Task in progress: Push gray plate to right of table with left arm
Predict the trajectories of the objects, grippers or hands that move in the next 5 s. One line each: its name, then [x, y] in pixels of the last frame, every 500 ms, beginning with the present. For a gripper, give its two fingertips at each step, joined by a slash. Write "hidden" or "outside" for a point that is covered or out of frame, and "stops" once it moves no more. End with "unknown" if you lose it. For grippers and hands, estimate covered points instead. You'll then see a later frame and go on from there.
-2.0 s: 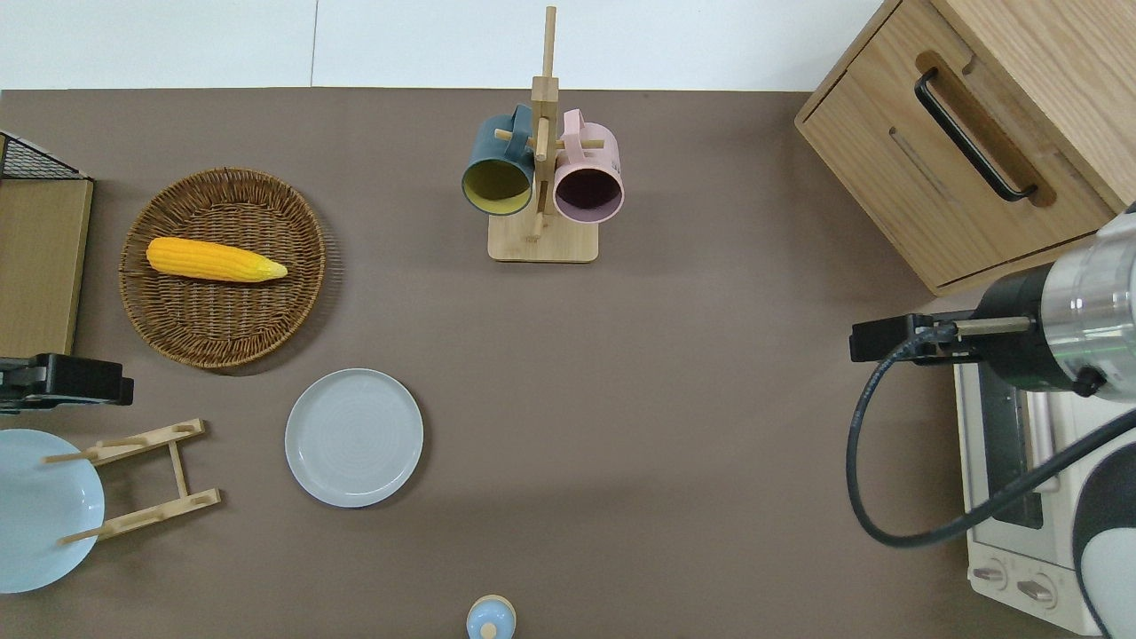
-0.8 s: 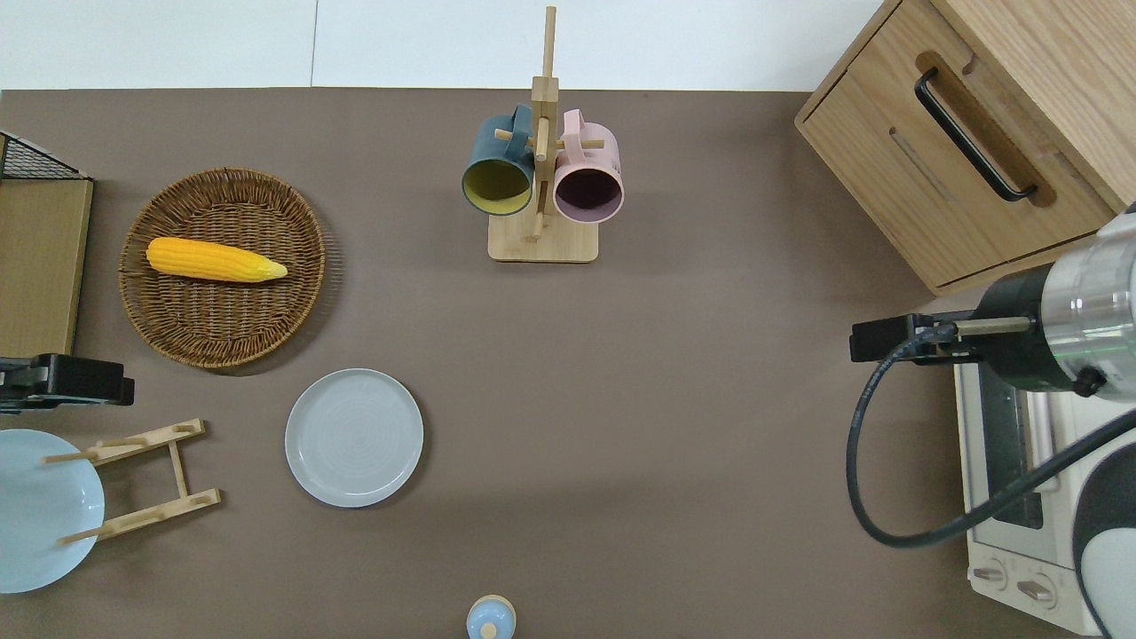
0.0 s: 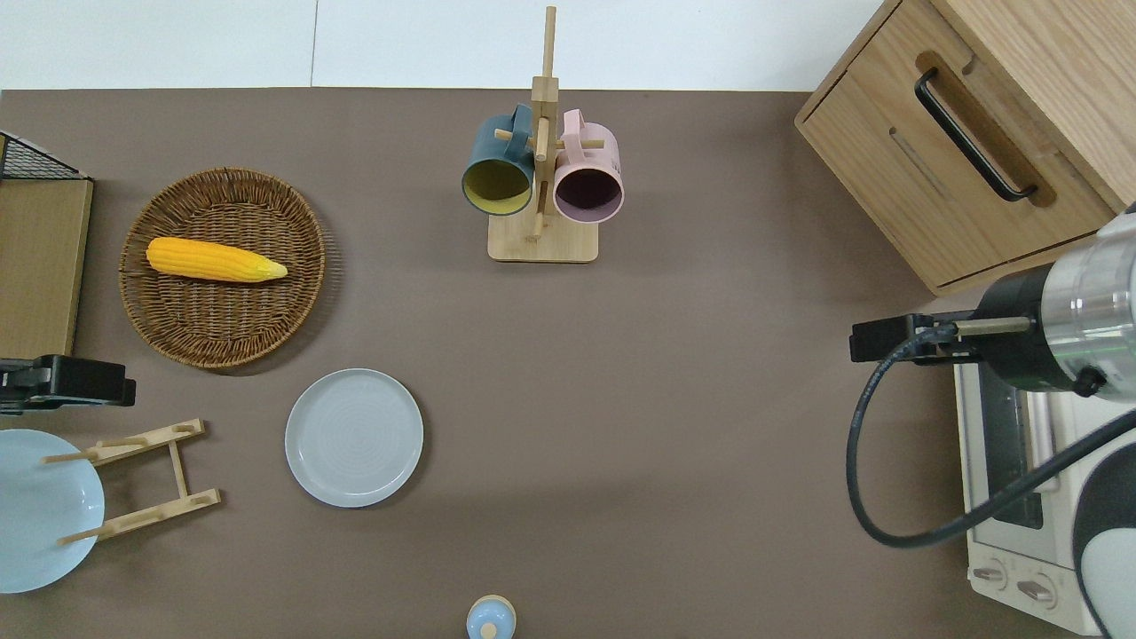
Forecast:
robot's left gripper: [129, 394]/[25, 404] [131, 406]/[29, 416] [134, 394]/[33, 408] [162, 402]/[65, 414] [206, 401]/[120, 412] [246, 417]/[168, 427] [264, 425]/[191, 434] [286, 436]/[218, 446] [303, 450]/[239, 459] [315, 456]/[255, 463] [309, 458]/[283, 461]

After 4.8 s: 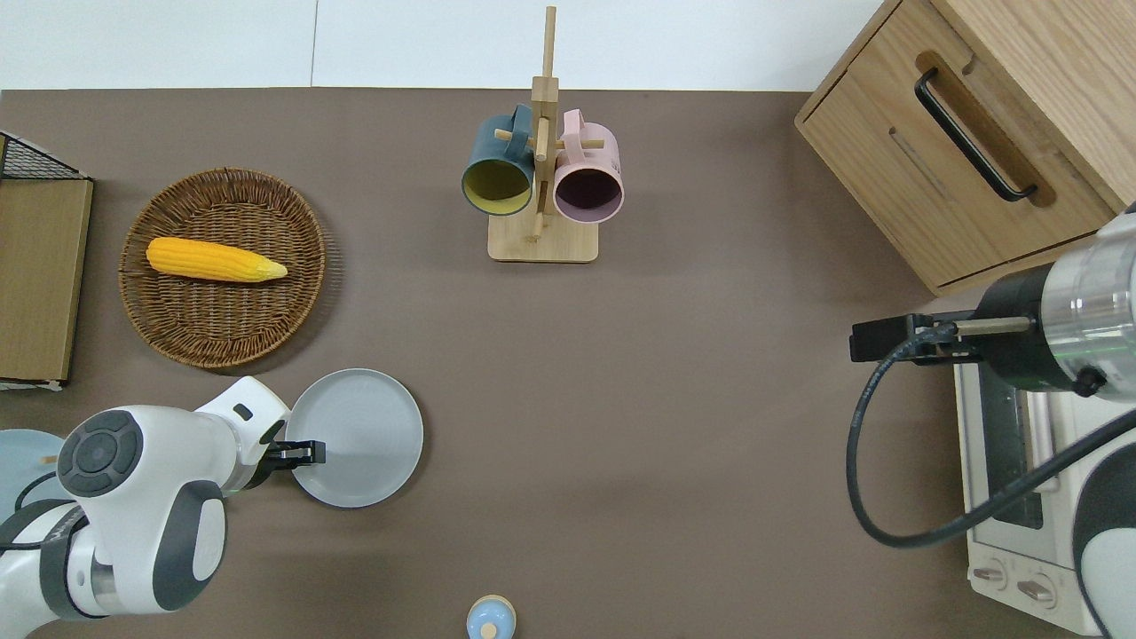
gray plate: [355, 438] [357, 445] [359, 446] [400, 446] [442, 447] [481, 448] [521, 449] [559, 448] [592, 447] [623, 452] [644, 455]
robot's left gripper: [317, 456]/[270, 461] [299, 456]/[295, 456] [299, 455]/[297, 455] [343, 457]/[342, 457] [383, 462]/[381, 462] [435, 466]/[433, 467] [469, 468]/[467, 468] [500, 469]/[498, 470] [534, 467]/[532, 467] [569, 474]/[567, 475] [586, 476]/[584, 476]

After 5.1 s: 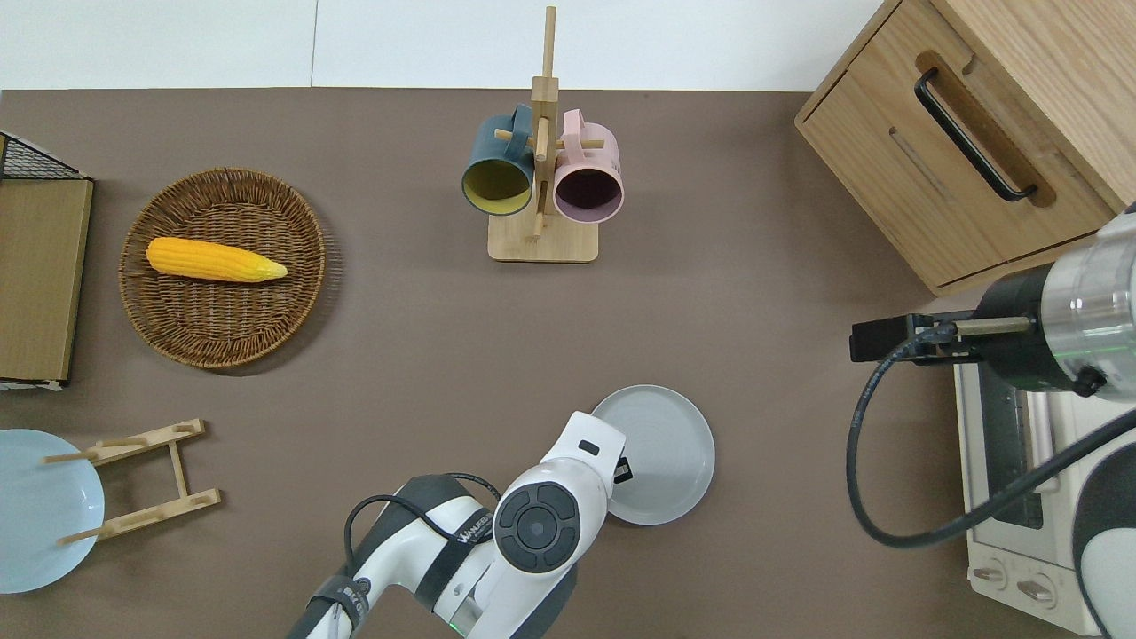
robot's left gripper: [590, 475]/[588, 476] [607, 472]/[606, 472] [622, 465]/[599, 473] [638, 465]/[580, 485] [629, 462]/[569, 482] [568, 447]/[502, 462] [455, 403]/[384, 417] [357, 387]/[282, 400] [294, 379]/[211, 393] [254, 370]/[165, 386] [217, 360]/[120, 378]

